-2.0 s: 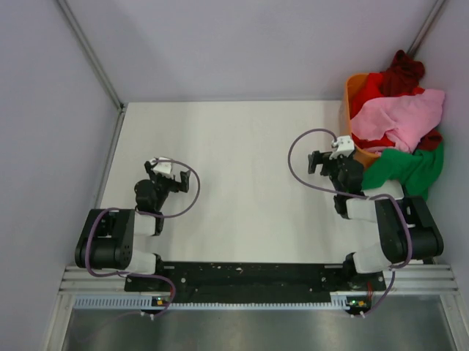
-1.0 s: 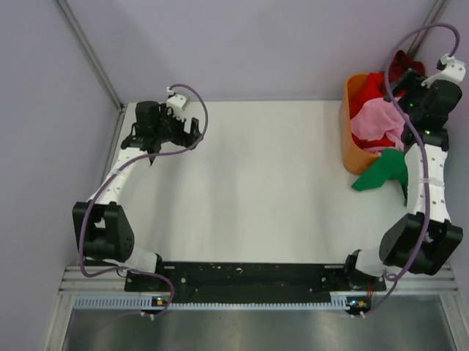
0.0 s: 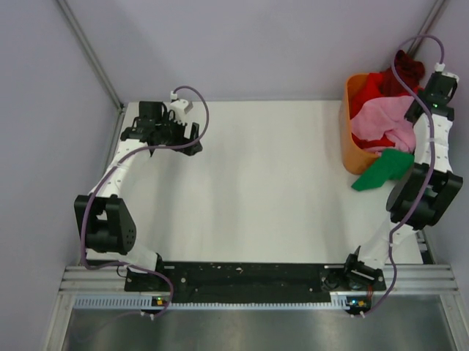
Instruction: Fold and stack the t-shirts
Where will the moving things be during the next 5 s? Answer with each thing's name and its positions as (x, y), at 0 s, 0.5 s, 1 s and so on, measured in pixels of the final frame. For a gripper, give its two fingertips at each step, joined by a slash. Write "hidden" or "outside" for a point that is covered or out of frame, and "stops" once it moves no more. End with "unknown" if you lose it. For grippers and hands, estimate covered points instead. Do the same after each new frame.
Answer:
pink t-shirt: (399, 119) (403, 84) (325, 92) (219, 135) (227, 166) (234, 166) (234, 165) (230, 158) (233, 157) (239, 147) (254, 127)
robot's left gripper: (183, 140)/(202, 148) (183, 137)/(201, 146) (172, 131)/(193, 139) (129, 125)/(153, 128) (146, 136)/(168, 143) (165, 161)/(181, 172) (170, 175)/(170, 175) (160, 130)/(174, 137) (212, 183)/(216, 195) (205, 184)/(205, 184) (148, 109)/(148, 109)
robot's right gripper: (414, 117)/(415, 118) (433, 32)/(434, 32) (333, 8)/(334, 7) (237, 76)/(237, 75) (287, 113)/(297, 114) (270, 154)/(285, 152) (271, 154)/(281, 153) (270, 150)/(271, 149) (277, 132)/(278, 132) (290, 121)/(291, 121) (335, 83)/(336, 83)

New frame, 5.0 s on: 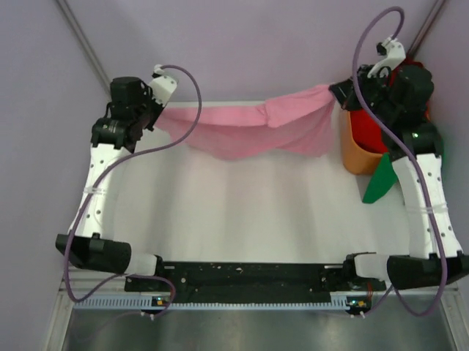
pink t-shirt: (253, 126) (262, 137) (246, 100) (242, 95) (245, 140) (243, 140) (243, 140) (243, 140) (245, 155) (245, 159) (245, 159)
robot's left gripper: (151, 112)/(151, 112) (129, 104)/(129, 104) (129, 69)/(129, 69) (142, 104)/(142, 104) (162, 183)/(169, 194) (161, 167)/(168, 175) (159, 170)/(167, 176) (166, 183)/(166, 183) (154, 186)/(154, 186) (151, 189)/(156, 197) (157, 198)/(159, 204)
robot's right gripper: (331, 86)/(332, 86) (357, 67)/(358, 67) (320, 24)/(320, 24) (317, 76)/(317, 76) (319, 149)/(331, 154) (270, 169)/(281, 165) (275, 183)/(276, 183) (288, 175)/(289, 175) (304, 216)/(304, 216) (308, 220)/(309, 220) (309, 214)/(310, 214)

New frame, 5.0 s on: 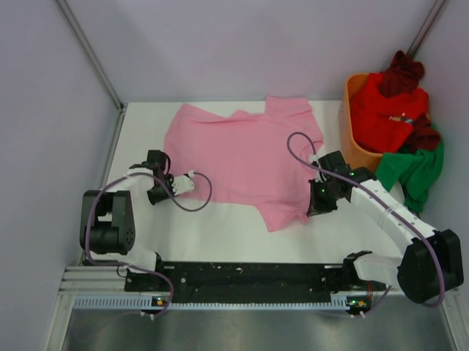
pink t-shirt: (245, 159) (247, 158) (248, 158) (248, 159) (249, 158) (246, 166) (244, 169) (243, 163) stops
robot's left gripper: (157, 199)/(158, 202) (148, 181)/(148, 181) (165, 203)/(173, 224) (175, 204)/(176, 214) (158, 183)/(158, 183) (153, 200)/(153, 200) (160, 193)/(160, 193) (160, 184)/(160, 184) (157, 183)/(157, 183) (149, 169)/(157, 176) (147, 173)/(156, 180)
robot's right gripper: (309, 214)/(310, 214) (319, 193)/(319, 193) (321, 196)/(321, 196) (319, 199)/(319, 198) (327, 189)/(327, 189) (326, 196)/(327, 196) (313, 185)/(314, 185) (312, 158)/(312, 158) (313, 159)/(313, 159) (307, 149)/(316, 147) (283, 171)/(291, 167)

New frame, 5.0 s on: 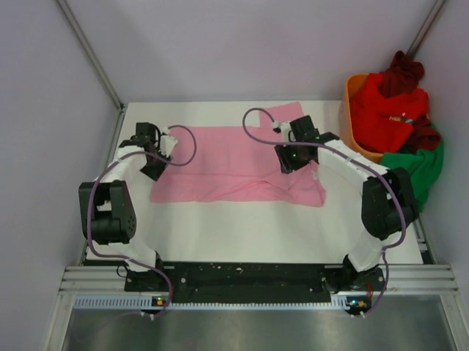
pink t-shirt: (241, 160) (241, 160) (241, 160) (241, 160) (241, 160) (241, 160) (241, 160) (241, 167) (239, 181) stops
robot's left gripper: (146, 173)/(156, 179) (149, 192)/(158, 197) (148, 192)/(157, 197) (148, 191)/(157, 197) (147, 191)/(157, 197) (145, 188)/(155, 195) (156, 192)/(164, 204) (161, 199)/(161, 199) (155, 224)/(155, 225) (150, 174)/(162, 186) (152, 141)/(166, 144)
robot's right gripper: (284, 171)/(292, 167) (282, 189)/(289, 184) (287, 188)/(288, 187) (278, 160)/(279, 160) (268, 161)/(269, 160) (266, 154)/(279, 146) (309, 194)/(325, 197) (324, 203)/(324, 203) (324, 214)/(325, 214) (321, 171)/(338, 180) (292, 117)/(306, 118)

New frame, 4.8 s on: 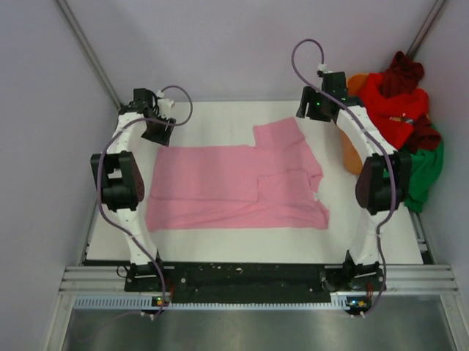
pink t-shirt: (239, 183) (239, 183) (239, 183) (238, 187) (235, 195) (235, 201) (235, 201) (235, 201) (235, 200) (233, 194) (229, 183)
robot's left gripper: (154, 140)/(168, 145) (154, 145)/(168, 146) (160, 150)/(165, 151) (164, 153)/(164, 153) (155, 172)/(155, 172) (151, 185)/(154, 187) (158, 178)/(159, 180) (160, 197)/(161, 199) (160, 183)/(168, 190) (153, 174)/(163, 180) (153, 187)/(161, 192)
robot's right gripper: (297, 116)/(312, 118) (287, 126)/(300, 126) (285, 133)/(285, 133) (291, 138)/(291, 138) (307, 180)/(308, 180) (305, 197)/(307, 197) (289, 181)/(295, 181) (269, 184)/(269, 184) (308, 181)/(318, 182) (302, 162)/(303, 162) (279, 123)/(292, 122)

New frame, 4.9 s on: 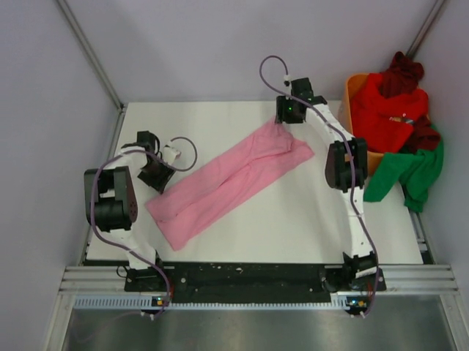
pink t-shirt: (229, 182) (229, 185) (237, 185) (247, 183) (248, 183) (249, 183) (250, 174) (251, 164) (251, 160) stops
robot's left gripper: (151, 186)/(162, 193) (162, 204)/(164, 205) (194, 221)/(196, 227) (206, 212)/(207, 226) (211, 233)/(205, 250) (211, 238)/(210, 240) (213, 222)/(213, 222) (222, 164)/(222, 164) (225, 158)/(225, 158) (219, 132)/(226, 139) (219, 167)/(222, 177)
robot's right gripper: (276, 123)/(288, 122) (302, 157)/(310, 157) (285, 122)/(287, 122) (281, 120)/(294, 119) (264, 223)/(261, 205) (269, 262)/(261, 250) (263, 227)/(263, 227) (266, 170)/(266, 170) (273, 165)/(274, 165) (280, 149)/(285, 142) (267, 190)/(269, 175)

